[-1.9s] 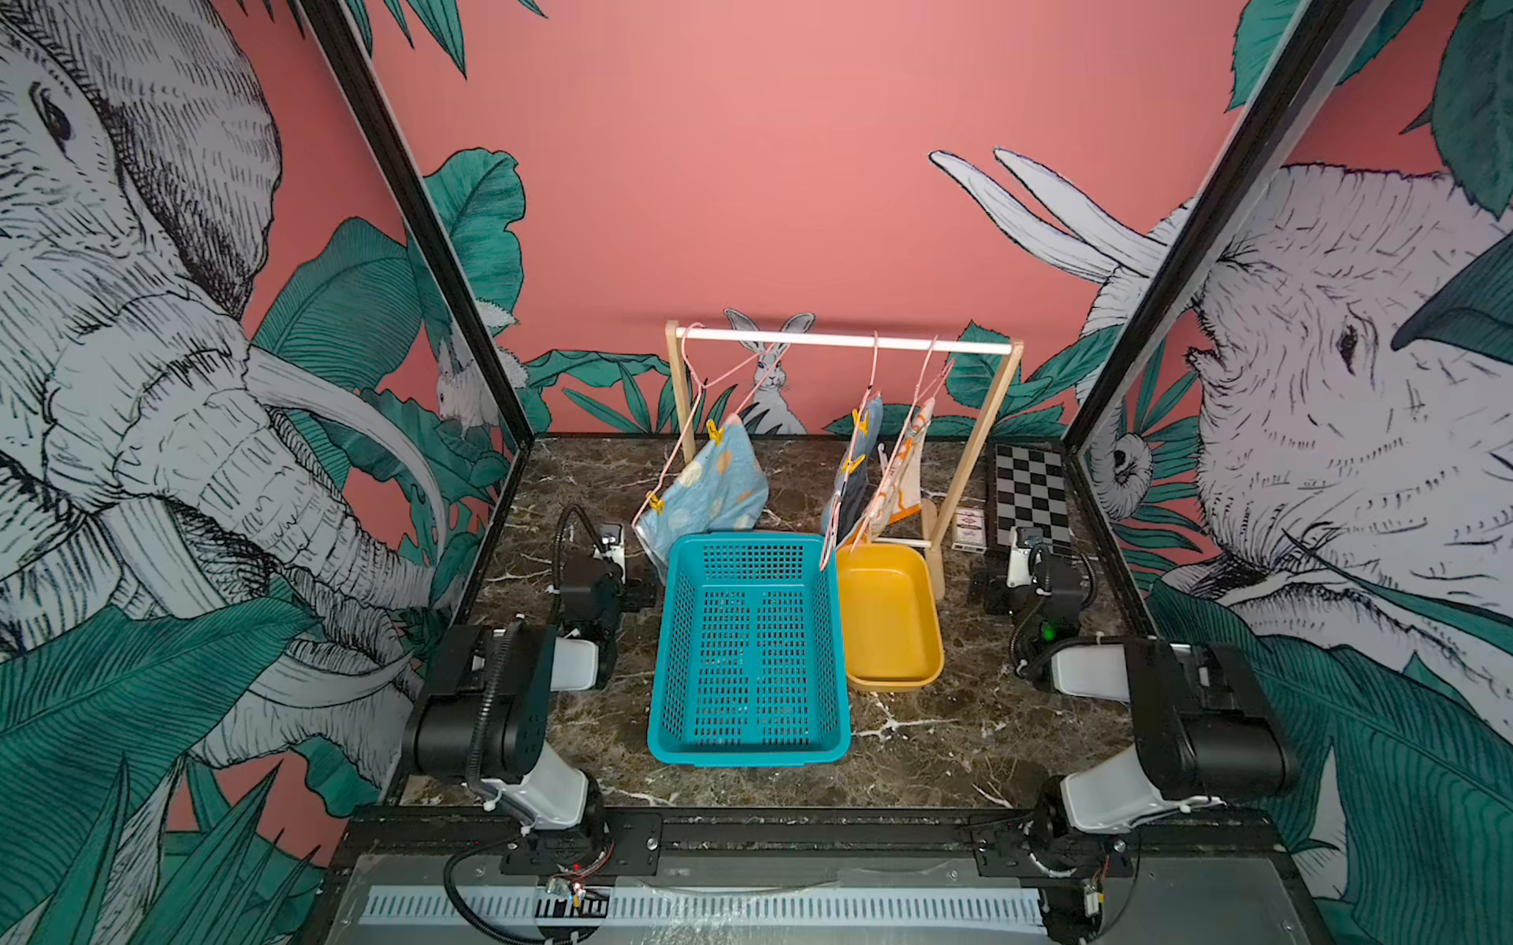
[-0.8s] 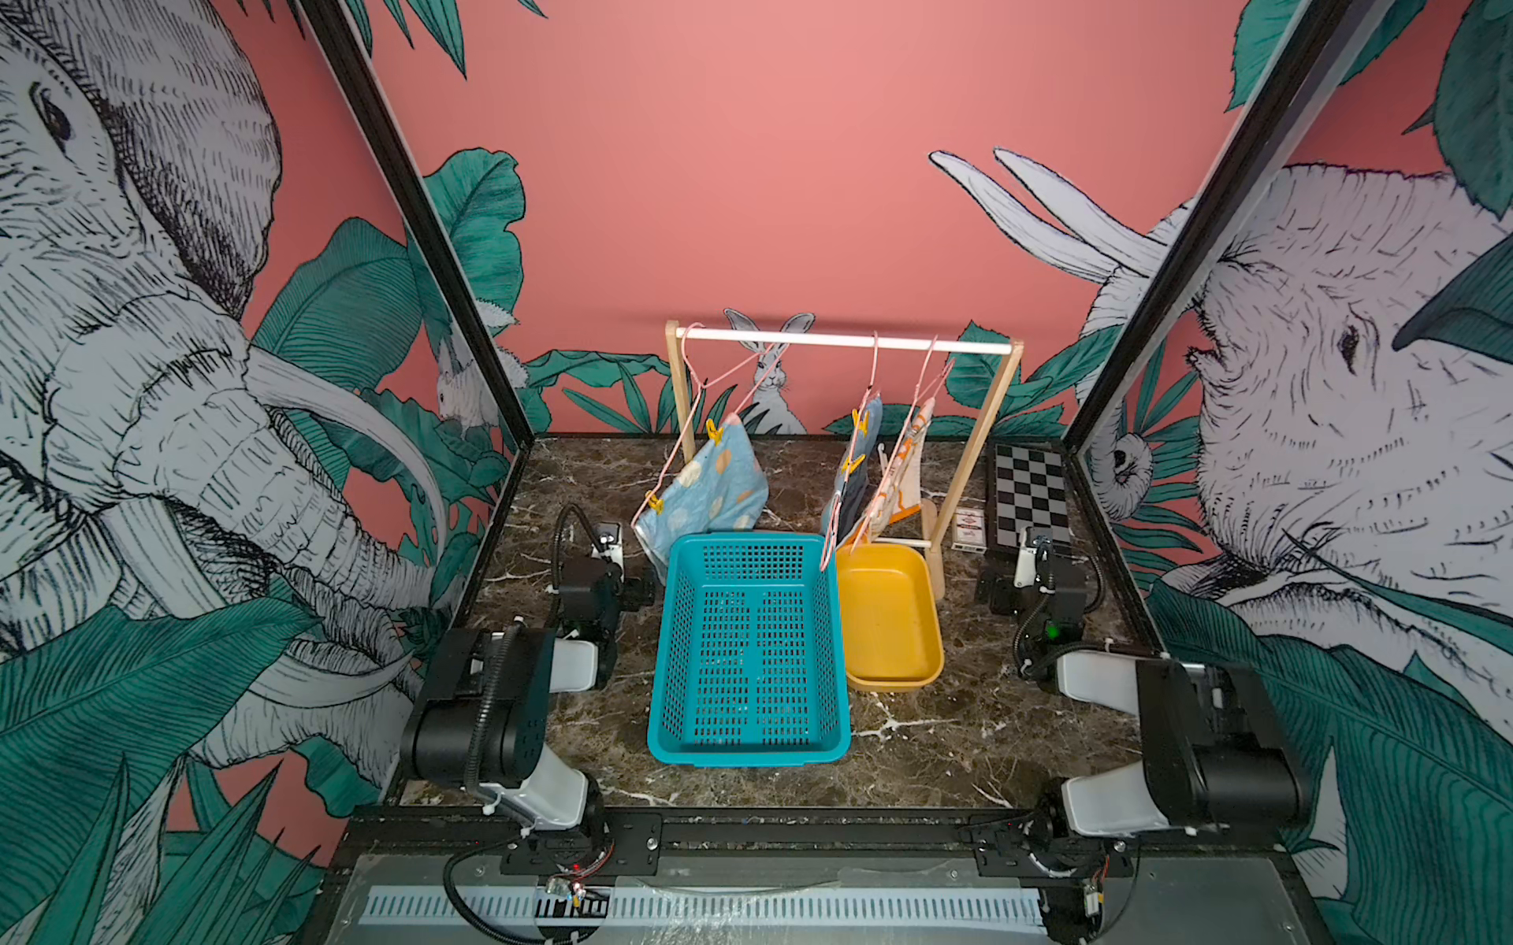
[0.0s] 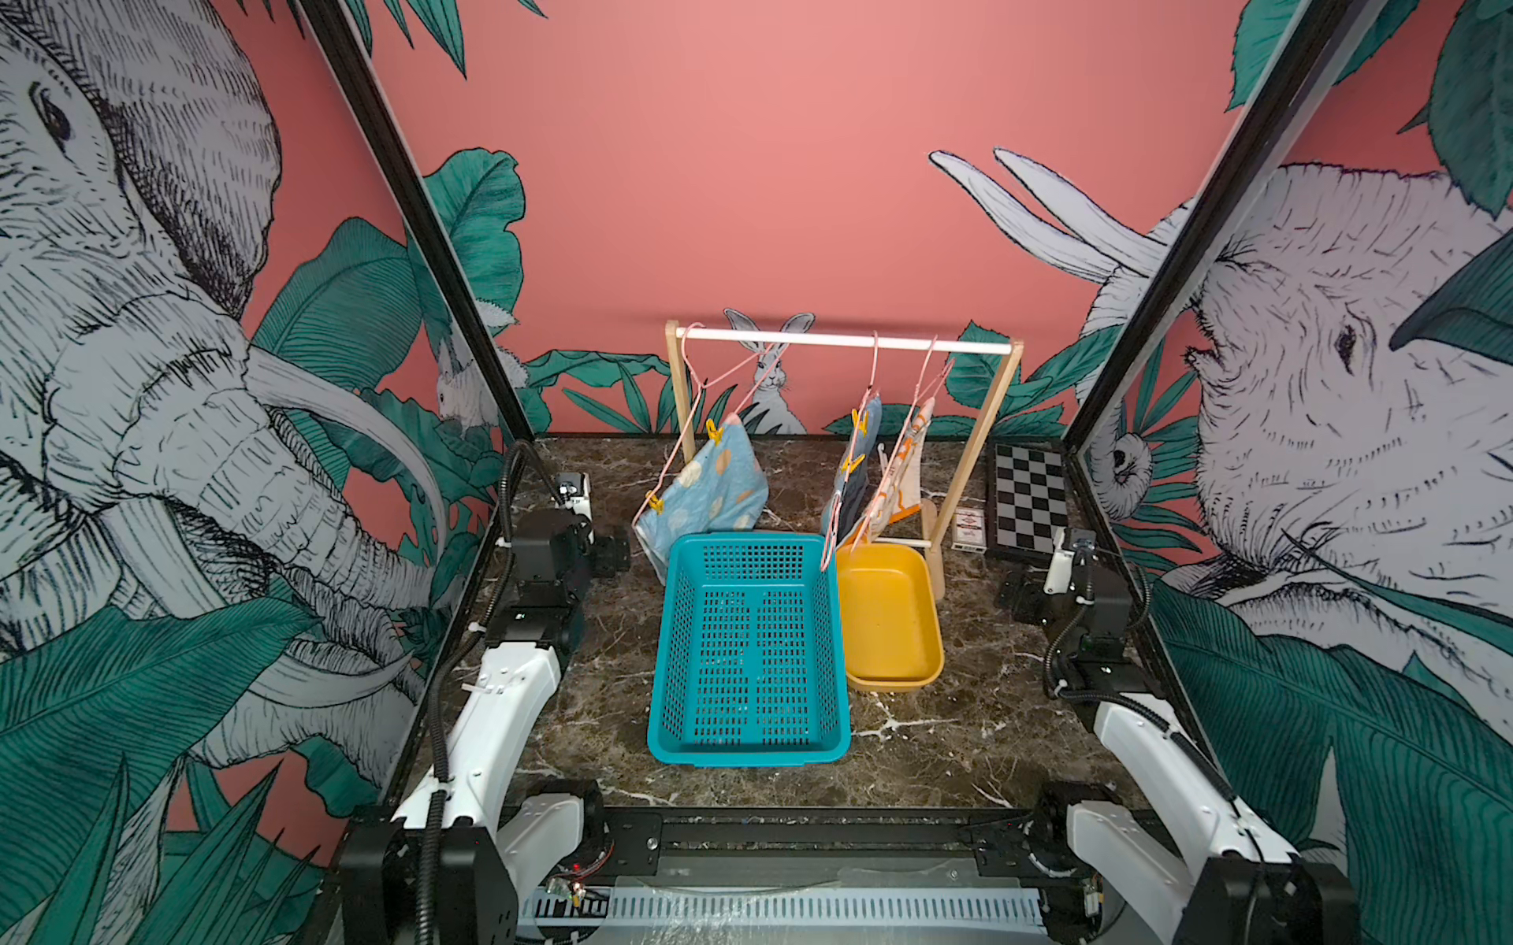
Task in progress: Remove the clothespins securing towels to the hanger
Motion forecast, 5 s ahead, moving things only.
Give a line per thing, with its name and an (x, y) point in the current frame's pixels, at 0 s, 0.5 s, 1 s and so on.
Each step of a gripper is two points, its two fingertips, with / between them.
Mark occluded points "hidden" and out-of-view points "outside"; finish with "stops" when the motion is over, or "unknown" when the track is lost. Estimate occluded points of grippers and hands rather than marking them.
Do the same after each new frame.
light blue polka-dot towel: (707, 494) (707, 494) (707, 494) (709, 494) (712, 494) (712, 492) (708, 486) (691, 492) (662, 517) (670, 549) (686, 567)
yellow clothespin: (714, 432) (714, 432) (714, 432) (716, 432) (722, 431) (727, 426) (724, 416) (716, 416) (704, 435) (712, 447) (731, 470)
yellow clothespin: (655, 501) (655, 501) (655, 501) (661, 504) (669, 506) (673, 503) (662, 498) (637, 497) (610, 513) (606, 528) (632, 545)
robot's left gripper: (562, 521)/(621, 522) (622, 487)/(662, 499) (653, 467)/(675, 477) (676, 459)/(682, 463) (687, 458)/(688, 459) (692, 454)/(693, 454) (685, 447)/(686, 447) (668, 436)/(670, 437) (653, 452)/(654, 453) (646, 462)/(647, 464) (665, 478)/(666, 479)
robot's right gripper: (1005, 564)/(1068, 576) (991, 570)/(1051, 579) (986, 574)/(1045, 582) (984, 576)/(1043, 584) (983, 578)/(1041, 587) (984, 578)/(1043, 587) (985, 578)/(1043, 587) (985, 577)/(1044, 586) (985, 577)/(1044, 585) (984, 573)/(1042, 581) (975, 575)/(1031, 581)

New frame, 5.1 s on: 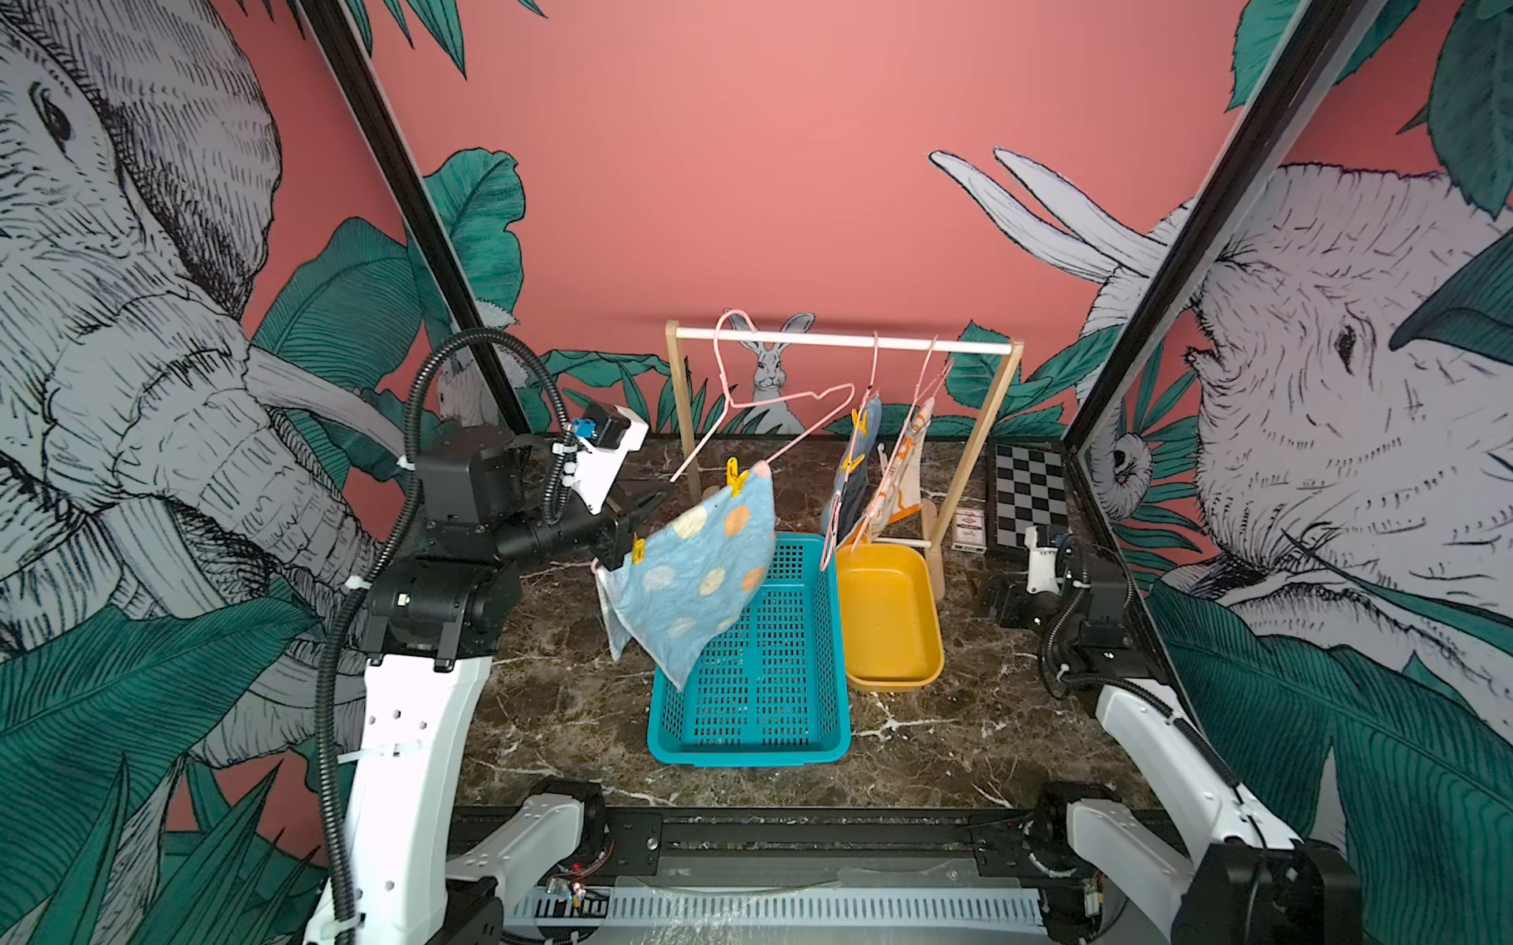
pink wire hanger: (730, 449) (740, 456) (747, 461) (745, 465) (751, 465) (758, 465) (771, 457) (782, 453) (791, 453) stops
light blue polka-dot towel: (690, 569) (695, 572) (700, 576) (694, 580) (699, 586) (706, 593) (718, 593) (727, 579) (733, 576) stops
yellow clothespin: (735, 475) (740, 482) (747, 487) (743, 491) (750, 494) (760, 497) (771, 491) (782, 486) (791, 487) (799, 492) (801, 494)
yellow clothespin: (638, 548) (643, 553) (648, 555) (640, 559) (639, 561) (640, 562) (652, 548) (663, 536) (669, 532) stops
robot's left gripper: (670, 484)/(671, 485) (678, 494)/(679, 495) (686, 497)/(687, 498) (682, 500)/(683, 501) (677, 503)/(677, 504) (680, 506)/(680, 508) (695, 487)/(696, 489) (706, 480)/(707, 482) (717, 482)/(717, 483) stops
robot's right gripper: (970, 574)/(1024, 579) (927, 554)/(973, 540) (874, 546)/(909, 517) (847, 543)/(875, 506) (829, 535)/(850, 495) (819, 538)/(834, 495) (827, 542)/(841, 495) (822, 535)/(833, 487) (809, 525)/(815, 476) (804, 523)/(808, 474) (800, 517)/(801, 478)

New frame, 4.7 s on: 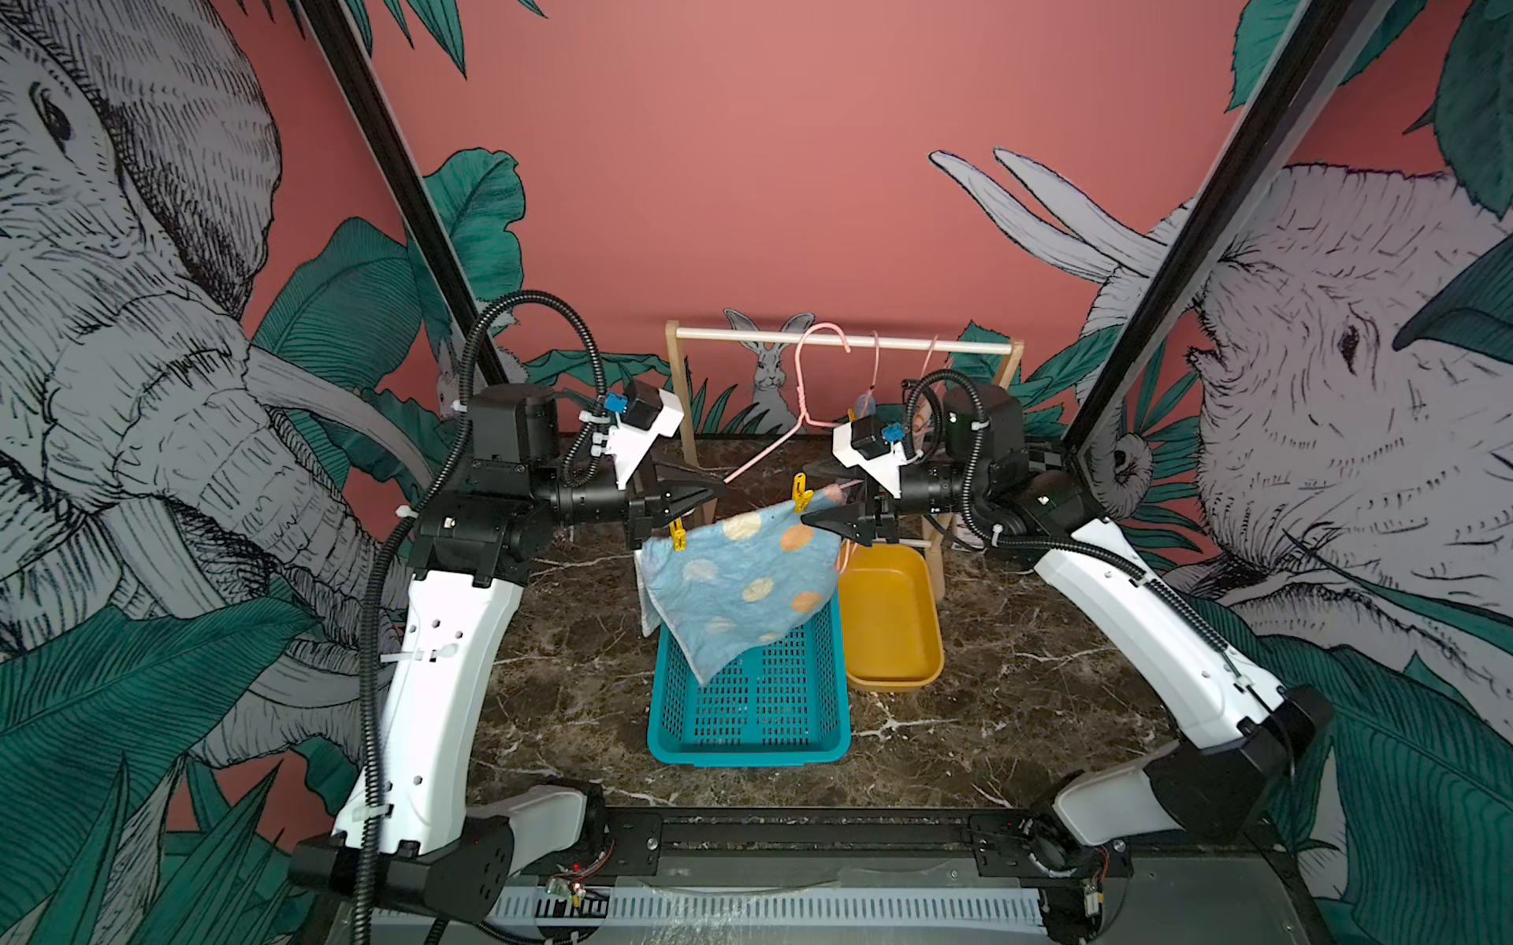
yellow clothespin: (801, 494) (801, 495) (801, 496) (801, 495) (801, 486) (799, 475) (817, 480) (839, 489) (904, 512) (915, 553) (907, 575)
robot's right gripper: (802, 520)/(804, 474) (799, 513)/(799, 480) (798, 503)/(799, 487) (798, 495)/(798, 484) (797, 482)/(798, 473) (797, 471)/(798, 461) (805, 476)/(807, 466) (841, 483)/(844, 475) (911, 497)/(916, 491) (918, 544)/(923, 542) (902, 562)/(907, 560)

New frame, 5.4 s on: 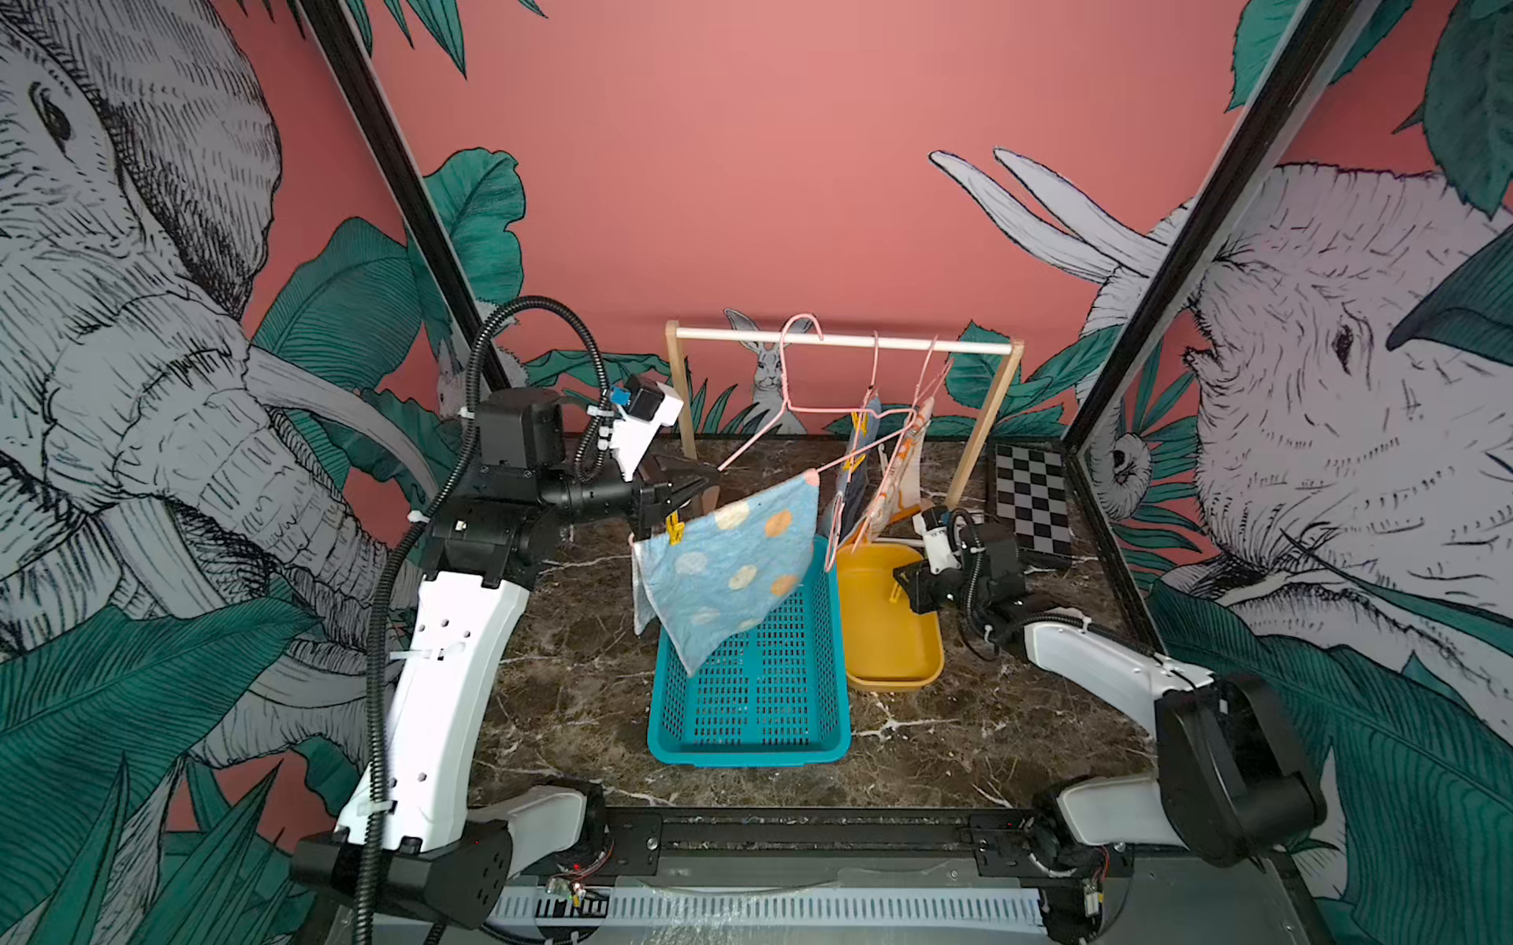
pink wire hanger: (787, 442) (787, 444) (784, 448) (785, 450) (790, 449) (801, 458) (801, 456) (801, 458) (800, 466) stops
light blue polka-dot towel: (726, 565) (726, 567) (723, 571) (721, 574) (721, 574) (730, 581) (726, 569) (726, 579) (723, 589) stops
yellow clothespin: (898, 588) (881, 590) (867, 596) stops
robot's right gripper: (895, 572)/(903, 570) (890, 575)/(907, 571) (895, 563)/(918, 556) (901, 529)/(924, 510) (896, 499)/(915, 466) (880, 478)/(894, 438) (861, 475)/(872, 435) (861, 477)/(873, 434) (846, 458)/(857, 422) (843, 467)/(843, 463) (846, 465)/(847, 463)

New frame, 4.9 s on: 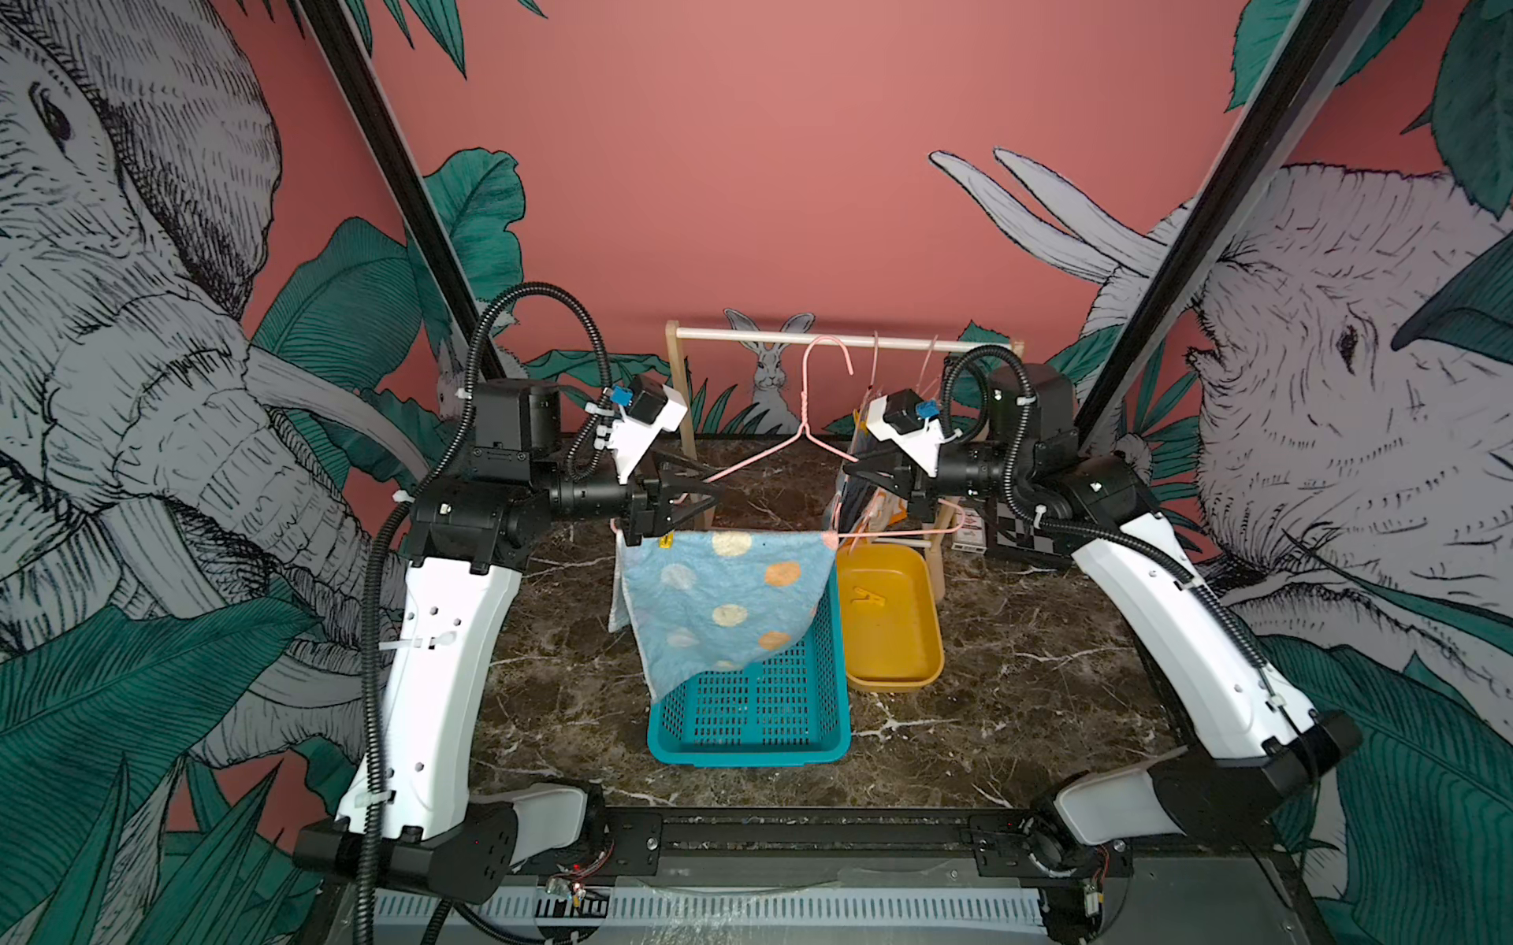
pink wire hanger: (801, 475) (803, 474) (804, 472) (813, 477) (813, 477) (816, 473) (825, 471) (829, 474) (830, 478) (823, 497) (817, 520)
yellow clothespin: (667, 536) (671, 526) (676, 515) (683, 536) (686, 524) (689, 509) (690, 515) (692, 524) stops
robot's left gripper: (716, 475)/(725, 495) (679, 476)/(702, 511) (672, 494)/(695, 527) (686, 501)/(695, 513) (686, 494)/(704, 518) (684, 481)/(710, 515) (696, 472)/(711, 489) (710, 483)/(714, 489) stops
robot's right gripper: (846, 467)/(847, 464) (847, 459)/(848, 456) (848, 460)/(849, 457) (855, 467)/(856, 464) (856, 465)/(857, 463) (855, 464)/(856, 461) (860, 461)/(861, 458) (868, 462)/(870, 459) (868, 464)/(872, 457) (857, 465)/(871, 437) (870, 469)/(885, 445)

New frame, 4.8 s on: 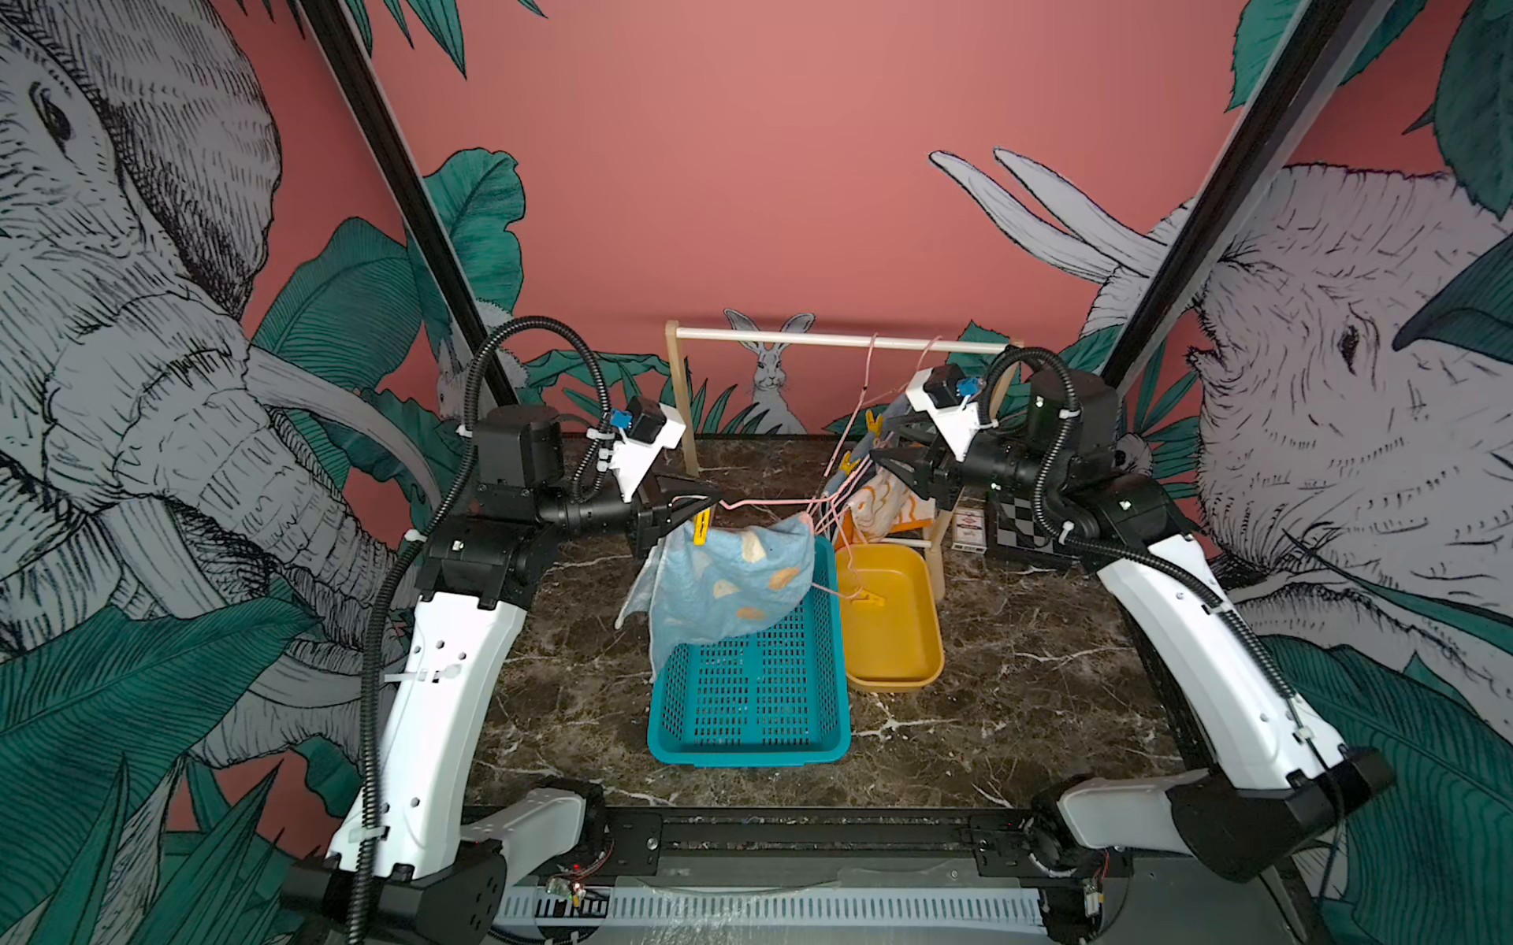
pink wire hanger: (816, 520) (818, 520) (818, 520) (818, 520) (817, 514) (816, 509) (823, 520) (832, 527) (868, 534) stops
light blue polka-dot towel: (721, 584) (721, 586) (721, 586) (721, 586) (719, 584) (717, 582) (726, 595) (752, 586) (806, 593) stops
yellow clothespin: (700, 524) (702, 522) (704, 522) (704, 522) (702, 523) (700, 524) (700, 534) (714, 524) (759, 527) stops
robot's left gripper: (719, 490)/(720, 492) (720, 488)/(721, 490) (722, 487)/(722, 489) (721, 487)/(722, 489) (721, 487)/(721, 489) (719, 488)/(720, 490) (710, 481)/(724, 511) (692, 484)/(718, 532) (668, 535)/(696, 575) (685, 530)/(710, 561) (703, 522)/(722, 549)
robot's right gripper: (869, 454)/(886, 427) (884, 485)/(899, 464) (867, 490)/(879, 468) (848, 503)/(856, 479) (832, 503)/(838, 482) (838, 493)/(839, 489) (848, 503)/(849, 499) (856, 509)/(858, 505) (863, 499)/(864, 497) stops

